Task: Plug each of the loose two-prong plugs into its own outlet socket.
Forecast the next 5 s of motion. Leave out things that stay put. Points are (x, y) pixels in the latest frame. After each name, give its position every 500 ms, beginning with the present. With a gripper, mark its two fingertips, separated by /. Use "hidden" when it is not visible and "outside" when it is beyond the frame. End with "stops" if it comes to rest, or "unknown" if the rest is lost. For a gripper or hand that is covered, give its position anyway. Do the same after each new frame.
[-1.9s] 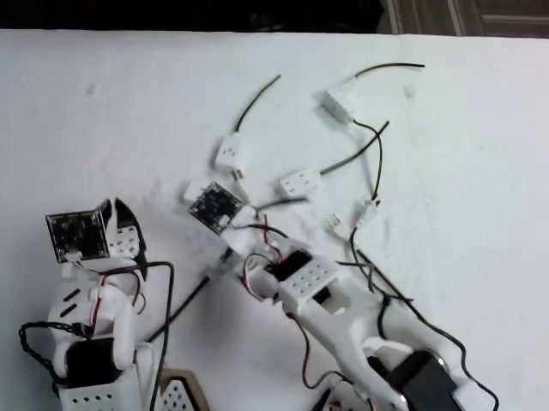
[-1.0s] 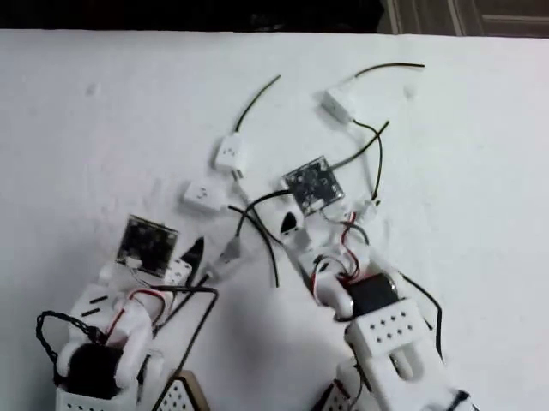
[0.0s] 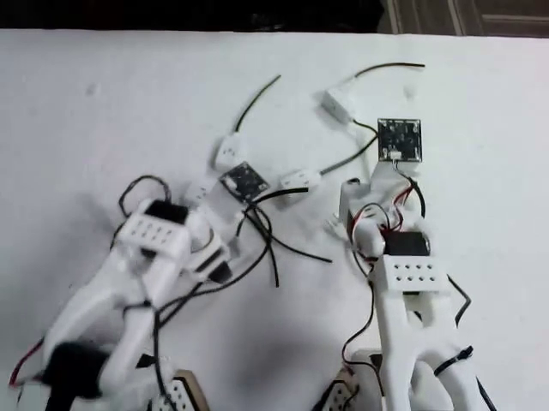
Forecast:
white two-prong plug with black cord: (232, 249) hidden hidden hidden (210, 98) (230, 114) (238, 120) (240, 122) (233, 110) (241, 117) (244, 119)
white outlet socket with black cord: (223, 265) hidden hidden hidden hidden (218, 116) hidden hidden hidden (223, 114) (223, 114)
white outlet socket with black cord: (230, 152) (230, 152) (230, 152) (230, 152) (230, 152) (230, 152) (230, 152) (232, 151) (224, 134) (216, 136) (193, 170)
left gripper: (208, 250)/(227, 276) (214, 250)/(228, 265) (208, 203)/(222, 219) (201, 155)/(216, 172) (194, 108)/(210, 125) (209, 126)/(230, 142) (219, 141)/(244, 157) (224, 146)/(243, 163) (218, 129)/(236, 146) (207, 135)/(225, 152) (189, 162)/(209, 181)

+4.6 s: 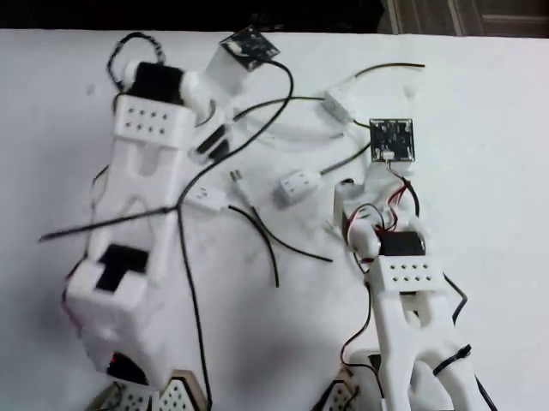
white outlet socket with black cord: (214, 137) (188, 178) (161, 219) (156, 227) (156, 227) (156, 227) (156, 227) (157, 226) (172, 223) (210, 236) (233, 247)
white outlet socket with black cord: (206, 195) (206, 195) (206, 195) (206, 195) (206, 195) (206, 195) (206, 195) (206, 195) (209, 187) (208, 183) hidden
left gripper: (204, 137)/(222, 155) (185, 168)/(206, 187) (167, 199)/(189, 220) (151, 214)/(171, 240) (139, 212)/(144, 242) (137, 205)/(144, 231) (141, 210)/(146, 236) (145, 215)/(149, 240) (158, 215)/(162, 243) (194, 231)/(202, 259) (219, 242)/(231, 267)

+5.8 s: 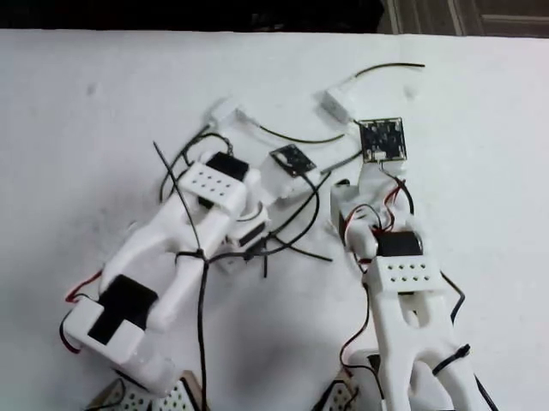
left gripper: (229, 240)/(247, 260) (220, 204)/(240, 224) (178, 202)/(192, 214) (152, 204)/(160, 207) (143, 204)/(149, 204) stops
right gripper: (342, 180)/(363, 179) (342, 180)/(363, 179) (331, 185)/(352, 182) (291, 219)/(310, 209) (273, 250)/(291, 237) (276, 260)/(295, 246) (313, 237)/(334, 225) (326, 233)/(347, 220) (330, 235)/(350, 220) (337, 231)/(351, 219) (351, 215)/(365, 208)

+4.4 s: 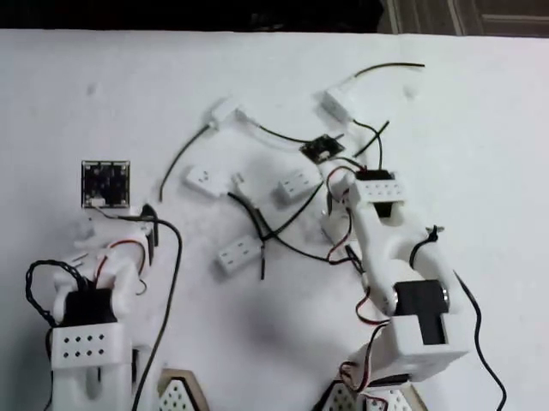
white two-prong plug with black cord: hidden hidden hidden hidden hidden hidden hidden hidden (362, 214) (355, 213) (371, 232)
white two-prong plug with black cord: (336, 228) hidden hidden (352, 222) stops
right gripper: (335, 235)/(348, 222) (348, 218)/(362, 210) (362, 201)/(376, 199) (350, 203)/(369, 198) (351, 222)/(364, 208) (360, 240)/(360, 215) (362, 238)/(368, 216) (363, 232)/(379, 218) (353, 212)/(365, 203) (349, 200)/(361, 195) (371, 215)/(386, 219)

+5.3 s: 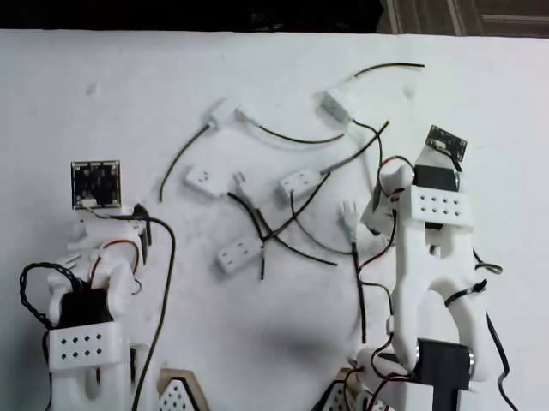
white two-prong plug with black cord: (372, 241) (371, 241) (371, 241) (371, 241) (371, 241) hidden hidden hidden (251, 224) (225, 237) (212, 247)
left gripper: (135, 205)/(142, 204) (135, 205)/(142, 204) (135, 205)/(142, 204) (135, 205)/(142, 204) (135, 205)/(142, 204) (135, 205)/(142, 204) (135, 205)/(142, 204) (135, 205)/(142, 204) (138, 204)/(145, 204) (146, 202)/(155, 202) (149, 196)/(165, 196)
right gripper: (373, 223)/(390, 230) (379, 228)/(386, 217) (371, 242)/(372, 220) (357, 249)/(358, 225) (368, 249)/(369, 233) (343, 240)/(348, 226) (317, 230)/(327, 218) (282, 219)/(295, 210) (237, 218)/(253, 211) (210, 232)/(225, 225) (196, 241)/(210, 233)

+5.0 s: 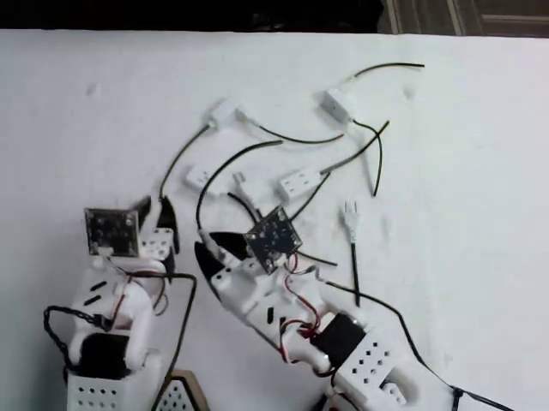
white two-prong plug with black cord: (212, 247) (216, 267) (227, 260) (234, 252) (240, 244) (245, 240) (249, 240) (249, 239) (250, 240) (252, 241) hidden
left gripper: (149, 196)/(165, 196) (182, 205)/(197, 208) (201, 218)/(207, 223) (168, 208)/(174, 210) (136, 197)/(141, 198) (117, 191)/(122, 191) (117, 191)/(122, 191) (117, 191)/(122, 191) (119, 192)/(127, 192) (126, 195)/(143, 196) (144, 204)/(175, 207)
right gripper: (196, 241)/(210, 233) (199, 251)/(214, 247) (212, 254)/(219, 245) (213, 253)/(222, 243) (214, 251)/(226, 241) (217, 250)/(231, 240) (225, 251)/(238, 241) (229, 255)/(242, 244) (230, 258)/(243, 245) (235, 259)/(249, 245) (253, 265)/(268, 250)

